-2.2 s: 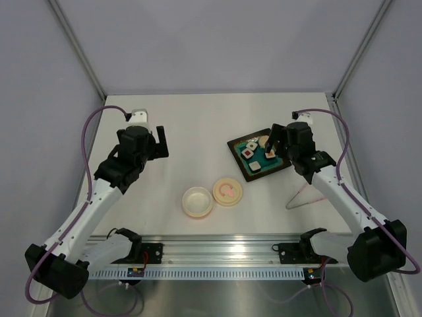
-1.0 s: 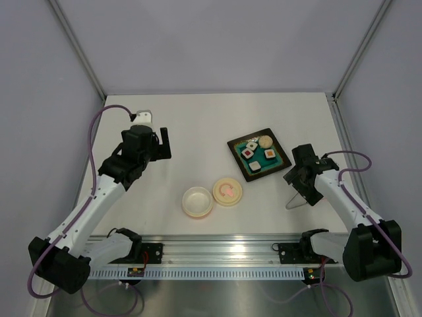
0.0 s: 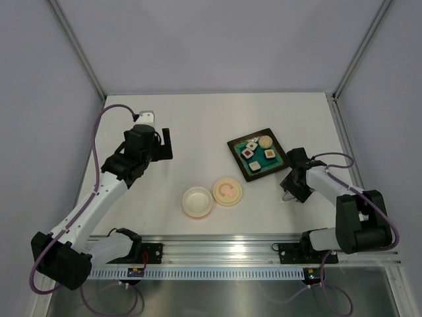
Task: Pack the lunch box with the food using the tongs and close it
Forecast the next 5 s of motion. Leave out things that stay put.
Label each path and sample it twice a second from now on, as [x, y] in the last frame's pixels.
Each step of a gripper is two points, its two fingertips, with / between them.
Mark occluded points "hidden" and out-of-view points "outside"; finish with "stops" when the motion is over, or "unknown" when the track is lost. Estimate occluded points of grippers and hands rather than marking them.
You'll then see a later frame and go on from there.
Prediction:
pink-tipped metal tongs: [300, 190] [295, 185] [294, 184] [294, 183] [286, 176] [277, 167] [274, 169] [272, 168] stops
robot's right gripper: [286, 190]/[298, 199] [279, 188]/[294, 196] [282, 183]/[298, 195] [286, 183]/[296, 191] [293, 186]/[294, 187] [281, 165]/[282, 166] [271, 175]/[277, 175] [269, 173]/[276, 174] [267, 172]/[275, 173] [268, 172]/[278, 172] [269, 174]/[279, 174]

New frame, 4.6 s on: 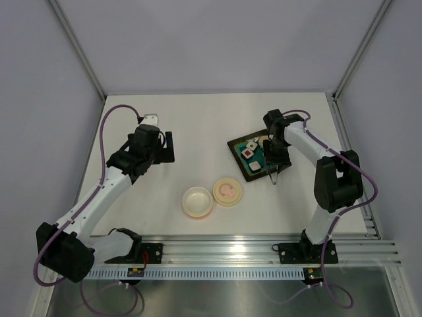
pink-tipped metal tongs: [271, 166] [272, 167] [271, 166] [271, 165] [266, 167] [252, 171] [238, 179] [227, 192] [219, 200] [213, 207] [212, 207]
sushi piece with orange centre: hidden hidden hidden hidden hidden hidden [229, 167] [214, 182] [206, 191] [199, 199] [200, 202]
robot's left gripper: [146, 154]/[170, 153] [147, 153]/[171, 152] [148, 153]/[172, 152] [151, 154]/[175, 153] [157, 161]/[180, 158] [161, 173]/[183, 170] [160, 175]/[181, 169] [155, 173]/[175, 165] stops
robot's right gripper: [268, 172]/[278, 172] [269, 174]/[278, 174] [268, 172]/[276, 171] [269, 171]/[277, 171] [266, 172]/[274, 172] [259, 172]/[267, 171] [238, 185]/[245, 181] [228, 199]/[235, 194] [220, 210]/[225, 204] [216, 213]/[221, 207] [215, 213]/[221, 206]

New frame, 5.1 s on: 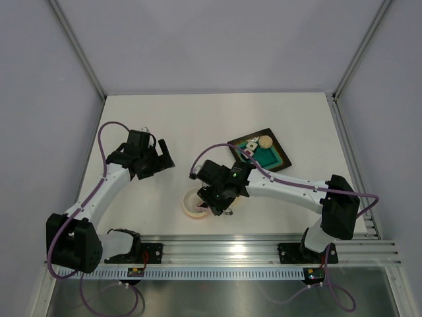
robot's right gripper: [215, 213]/[221, 206] [212, 213]/[219, 205] [210, 209]/[217, 202] [211, 208]/[218, 201] [214, 209]/[221, 202] [213, 212]/[220, 205] [213, 212]/[217, 209] [207, 212]/[211, 209] [208, 211]/[211, 208] [210, 209]/[217, 205] [211, 206]/[217, 201]

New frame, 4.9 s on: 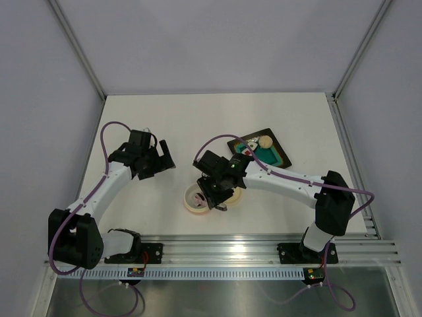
pink-tipped metal tongs: [209, 203] [214, 194] [221, 167] [211, 148] [199, 143] stops
cream lid with pink tab: [228, 192] [228, 192] [228, 192] [228, 192] [228, 192] [228, 192] [228, 192] [228, 192] [227, 191] [225, 183] [212, 183]
robot's left gripper: [154, 174]/[174, 165] [154, 174]/[174, 166] [154, 174]/[175, 166] [153, 173]/[173, 164] [150, 171]/[170, 162] [156, 176]/[175, 167] [159, 175]/[178, 167] [159, 175]/[178, 167] [159, 175]/[178, 167] [159, 176]/[178, 167] [157, 187]/[176, 176]
robot's right gripper: [211, 207]/[217, 203] [213, 200]/[216, 199] [229, 172]/[231, 171] [210, 147]/[212, 146] [198, 145]/[215, 137] [225, 170]/[244, 166] [224, 194]/[238, 189] [223, 199]/[237, 190] [223, 195]/[233, 189] [224, 187]/[235, 181] [208, 179]/[219, 172]

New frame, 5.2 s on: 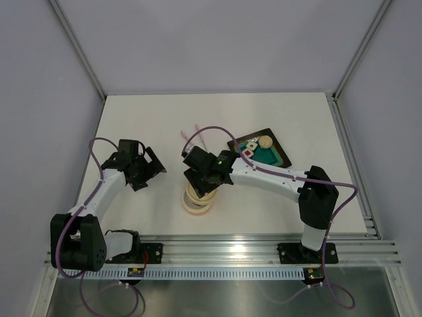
cream lid with pink tab: [201, 190] [196, 194] [196, 196] [196, 198] [196, 198] [195, 197] stops
robot's left gripper: [148, 184]/[165, 171] [146, 181]/[163, 168] [146, 181]/[163, 168] [146, 181]/[163, 168] [145, 180]/[162, 167] [144, 182]/[162, 169] [144, 182]/[162, 169] [145, 183]/[163, 170] [149, 182]/[163, 172] [162, 178]/[162, 178] [163, 178]/[163, 178]
robot's right gripper: [199, 193]/[210, 185] [194, 198]/[205, 190] [194, 201]/[204, 193] [191, 202]/[205, 192] [195, 192]/[197, 191] [196, 200]/[196, 200] [195, 192]/[195, 192] [195, 189]/[195, 189] [200, 189]/[200, 189] stops

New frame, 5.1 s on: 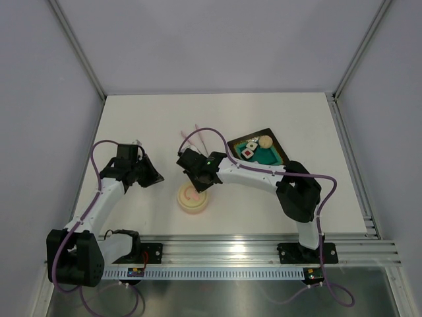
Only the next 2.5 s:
robot's right gripper: [202, 187]/[202, 187] [196, 186]/[196, 186] [193, 196]/[193, 196] [187, 194]/[187, 194] [185, 203]/[185, 203] [203, 167]/[224, 158]

